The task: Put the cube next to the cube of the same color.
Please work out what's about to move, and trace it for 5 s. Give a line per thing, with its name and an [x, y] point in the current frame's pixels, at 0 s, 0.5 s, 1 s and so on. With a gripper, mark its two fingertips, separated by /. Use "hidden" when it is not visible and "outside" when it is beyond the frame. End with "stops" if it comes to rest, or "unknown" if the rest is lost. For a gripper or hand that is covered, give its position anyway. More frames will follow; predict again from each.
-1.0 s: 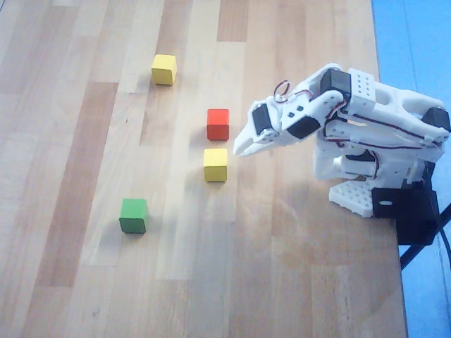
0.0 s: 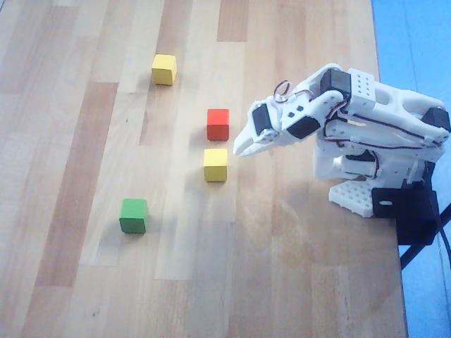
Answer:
yellow cube: [216, 165] [216, 165] [216, 165] [216, 165] [216, 165] [216, 165] [216, 165] [221, 164] [181, 94] [155, 60] [161, 70]
white robot gripper: [235, 152]/[240, 156] [233, 143]/[239, 147] [232, 134]/[238, 138] [220, 137]/[236, 140] [204, 144]/[234, 146] [189, 150]/[232, 152] [192, 165]/[237, 163] [205, 165]/[236, 166] [164, 94]/[197, 95] [139, 61]/[169, 63] [145, 71]/[174, 75]

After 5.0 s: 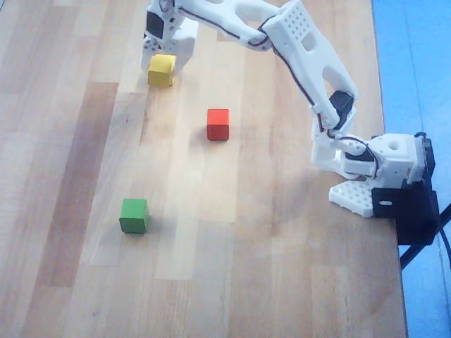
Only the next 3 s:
yellow cube: [161, 70] [158, 83] [157, 89] stops
white robot gripper: [145, 71]/[174, 75] [142, 82]/[171, 85] [134, 87]/[174, 93] [135, 31]/[177, 45] [162, 55]/[192, 67] [194, 102]/[211, 111] [225, 149]/[230, 154]

